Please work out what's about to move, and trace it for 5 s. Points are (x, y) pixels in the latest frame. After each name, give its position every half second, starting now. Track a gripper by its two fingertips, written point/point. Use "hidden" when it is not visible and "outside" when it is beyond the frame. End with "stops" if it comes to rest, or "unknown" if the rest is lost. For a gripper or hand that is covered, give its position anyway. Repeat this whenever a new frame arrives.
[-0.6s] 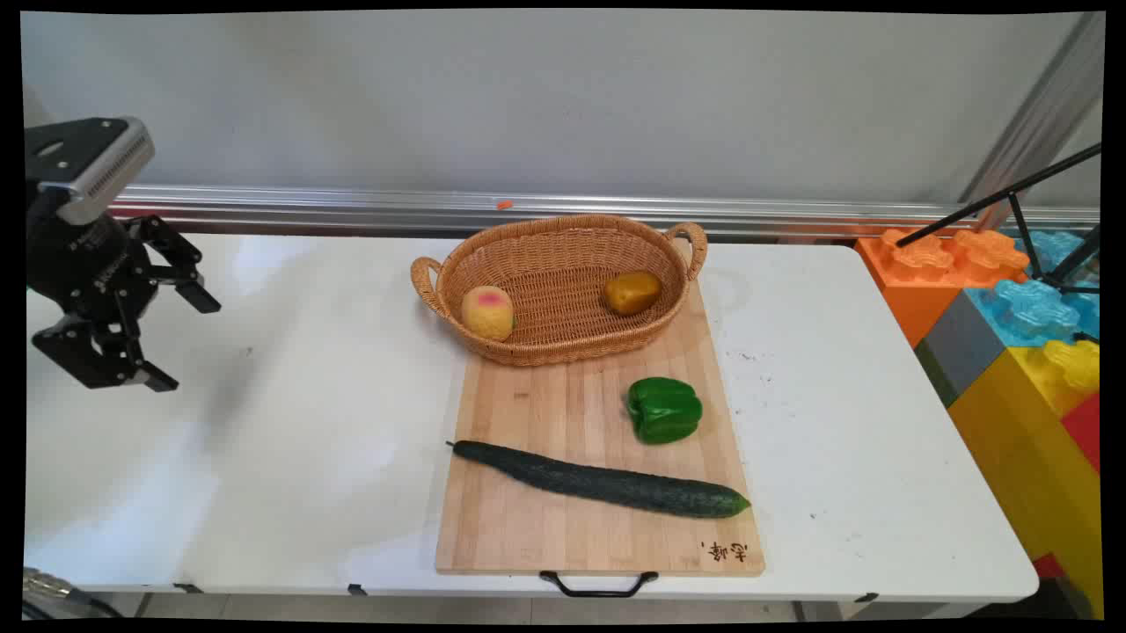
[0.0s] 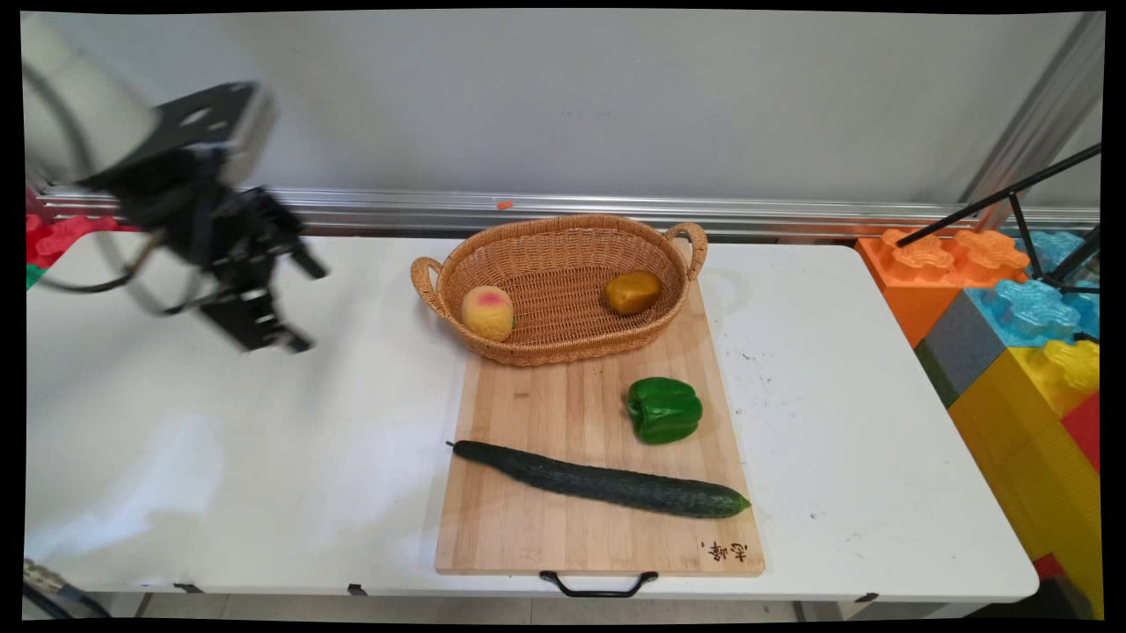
orange-yellow mango: (632, 292) (632, 292) (632, 292) (632, 292) (631, 292) (633, 276) (638, 241) (629, 231) (586, 284) (552, 348) (544, 385)
black robot gripper: (310, 346)/(324, 274) (435, 317)/(440, 269) (560, 287)/(556, 263) (617, 297)/(609, 270) (642, 306)/(632, 277) (653, 292)/(642, 265) (657, 259)/(646, 232) (647, 250)/(638, 222) (601, 307)/(596, 274) (560, 377)/(559, 339) (552, 415)/(552, 375)

